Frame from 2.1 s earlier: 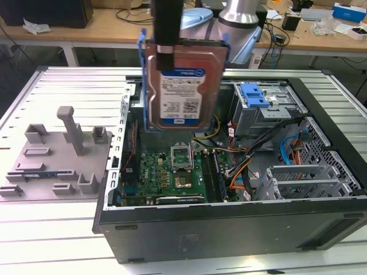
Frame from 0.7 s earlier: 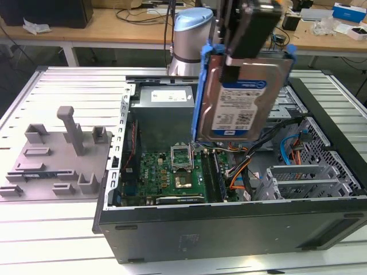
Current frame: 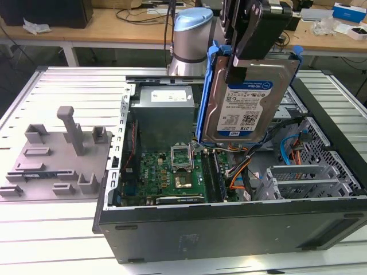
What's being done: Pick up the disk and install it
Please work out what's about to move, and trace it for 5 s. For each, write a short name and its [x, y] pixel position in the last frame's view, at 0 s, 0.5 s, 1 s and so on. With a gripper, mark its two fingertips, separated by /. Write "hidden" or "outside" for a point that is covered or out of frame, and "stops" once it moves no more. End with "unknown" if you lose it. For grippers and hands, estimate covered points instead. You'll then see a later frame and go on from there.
hard disk in blue caddy: [245, 99] [246, 99] [246, 99] [247, 99] [248, 100] [250, 101] [252, 103] [264, 106] [283, 111] [305, 113] [320, 115]
gripper: [227, 68]/[231, 79] [227, 68]/[231, 79] [227, 68]/[232, 79] [228, 68]/[232, 79] [226, 67]/[231, 79] [226, 67]/[230, 79] [229, 70]/[234, 81] [240, 74]/[245, 86] [267, 79]/[275, 92] [290, 82]/[299, 95] [310, 83]/[320, 97]

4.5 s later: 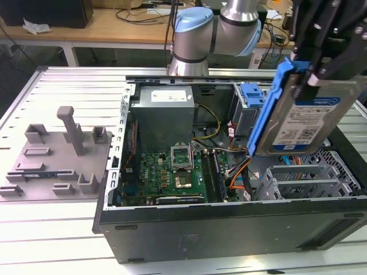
hard disk in blue caddy: [305, 113] [320, 115] [330, 117] [331, 117] [332, 118] [333, 118] [333, 119] [332, 120] [331, 122] [330, 123] [330, 125]
gripper: [290, 82]/[299, 95] [310, 83]/[320, 97] [325, 85]/[336, 98] [328, 85]/[339, 98] [327, 86]/[339, 99] [326, 87]/[338, 100] [325, 88]/[337, 102] [325, 90]/[336, 103] [324, 92]/[335, 105] [323, 94]/[334, 107] [323, 95]/[334, 109]

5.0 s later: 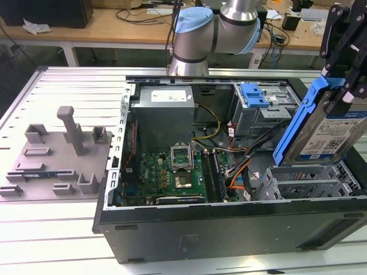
hard disk in blue caddy: [330, 125] [329, 127] [329, 128] [329, 130] [329, 132] [328, 134] [328, 136] [327, 137] [326, 140] [326, 141] [330, 138]
gripper: [323, 95]/[334, 109] [322, 98]/[333, 111] [322, 99]/[333, 113] [322, 102]/[332, 115] [322, 104]/[332, 117] [321, 106]/[332, 120] [321, 108]/[331, 122] [320, 111]/[330, 125] [318, 115]/[328, 128] [316, 119]/[325, 133] [316, 119]/[325, 133]

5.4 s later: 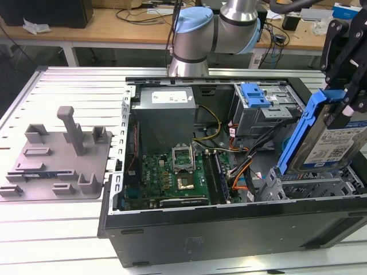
hard disk in blue caddy: [333, 135] [334, 135] [336, 135] [333, 135] [333, 135] [332, 134] [332, 133] [332, 134] [333, 136] [330, 140] [324, 148]
gripper: [323, 108]/[334, 122] [324, 108]/[334, 121] [327, 108]/[338, 121] [325, 107]/[336, 121] [325, 107]/[336, 121] [325, 107]/[336, 121] [324, 106]/[335, 120] [324, 107]/[334, 121] [324, 109]/[335, 123] [322, 113]/[333, 126] [319, 119]/[329, 132]

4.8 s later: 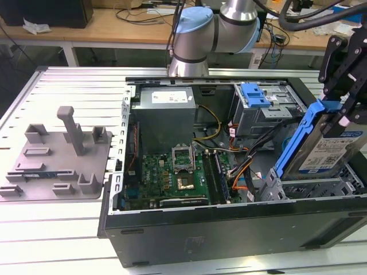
hard disk in blue caddy: [328, 142] [319, 156] [310, 169] [301, 183] [296, 191] stops
gripper: [321, 116]/[331, 129] [317, 124]/[326, 138] [313, 134]/[322, 148] [310, 140]/[319, 154] [307, 138]/[320, 159] [307, 138]/[320, 159] [307, 138]/[320, 159] [307, 138]/[320, 159] [316, 136]/[330, 157] [317, 133]/[330, 153] [310, 123]/[322, 141]

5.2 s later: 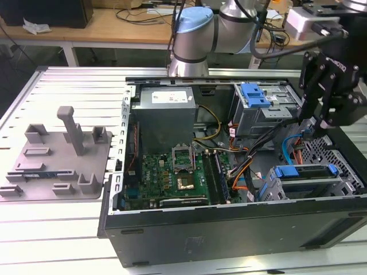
gripper: [307, 119]/[319, 136] [305, 117]/[318, 132] [304, 117]/[318, 129] [304, 110]/[317, 121] [313, 104]/[327, 113] [313, 106]/[326, 115] [317, 111]/[328, 119] [308, 128]/[314, 133] [306, 129]/[312, 134] stops

